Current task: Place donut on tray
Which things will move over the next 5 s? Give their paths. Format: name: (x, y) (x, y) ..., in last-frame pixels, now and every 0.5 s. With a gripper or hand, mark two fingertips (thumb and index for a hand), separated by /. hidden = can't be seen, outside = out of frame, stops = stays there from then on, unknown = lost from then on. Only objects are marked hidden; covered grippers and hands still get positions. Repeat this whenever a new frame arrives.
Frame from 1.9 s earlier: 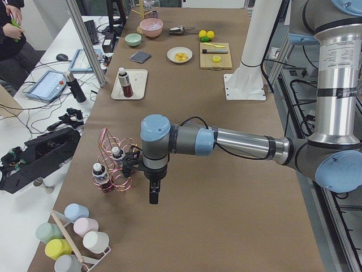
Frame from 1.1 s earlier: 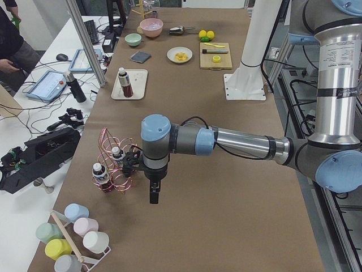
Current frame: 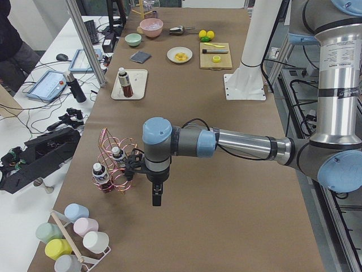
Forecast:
right gripper: outside outside outside outside outside outside (180, 33)/(180, 31) (180, 37)/(180, 35) (181, 44)/(181, 41) (182, 50)/(182, 47) (183, 51)/(183, 49)

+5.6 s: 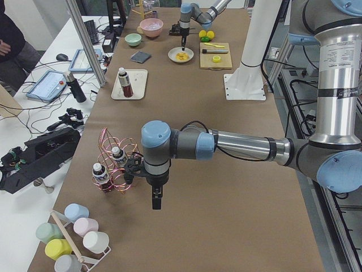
white plate: (181, 54) (176, 52) (171, 49) (155, 53) (141, 60) (135, 66) (133, 71) (131, 77) stops
yellow donut: (182, 56) (177, 54) (173, 51) (157, 56) (142, 63) (136, 69) (134, 74) (132, 79) stops
left gripper: (157, 209)/(157, 206) (156, 209)/(156, 206) (155, 208)/(155, 205) (154, 208)/(154, 205) (153, 207)/(153, 204) (152, 206)/(152, 203) stops
right gripper: (183, 50)/(183, 49) (178, 46)/(179, 45) (174, 42)/(174, 41) (160, 47)/(161, 45) (146, 53)/(147, 52) (141, 58)/(142, 57) (138, 63)/(141, 62) (136, 67)/(139, 66) (136, 62)/(141, 60) (143, 48)/(148, 45) (158, 28)/(161, 25)
hand on the left: (3, 41)/(10, 46) outside outside outside (5, 19)/(9, 24) (13, 19)/(17, 23) (24, 18)/(28, 22) (34, 17)/(39, 21) (33, 14)/(40, 17) (25, 11)/(34, 14) (17, 7)/(25, 11)
hand on the right: outside outside outside (10, 7)/(13, 15) (6, 15)/(11, 20) (12, 14)/(17, 19) (22, 10)/(24, 15) (31, 6)/(32, 11) (47, 19)/(50, 22) (59, 29)/(66, 30) (63, 32)/(72, 31)

